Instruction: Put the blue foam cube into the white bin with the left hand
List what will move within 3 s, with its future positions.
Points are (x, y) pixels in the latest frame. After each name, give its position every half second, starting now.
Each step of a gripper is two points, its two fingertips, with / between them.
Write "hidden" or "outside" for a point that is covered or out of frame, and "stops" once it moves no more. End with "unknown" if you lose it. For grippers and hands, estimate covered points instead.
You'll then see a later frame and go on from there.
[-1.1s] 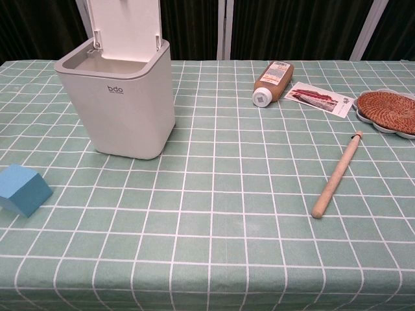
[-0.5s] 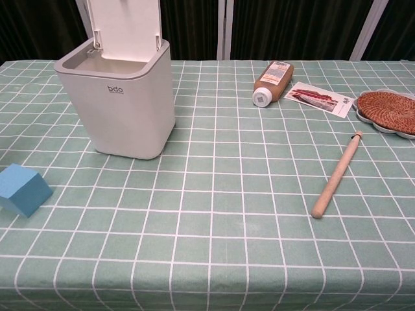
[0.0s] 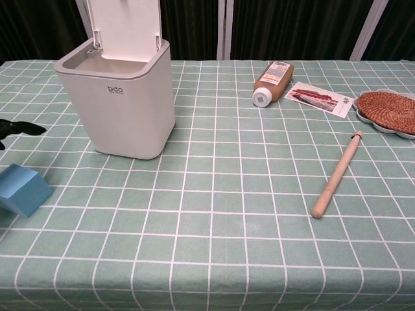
blue foam cube: (20, 190) (20, 190) (13, 175) (16, 60) (53, 16) (86, 40) hidden
left gripper: (46, 130)/(5, 148) (47, 170)/(16, 216) (30, 161)/(16, 196) outside (66, 4)/(56, 33) (67, 6)/(59, 52) (16, 0)/(18, 43)

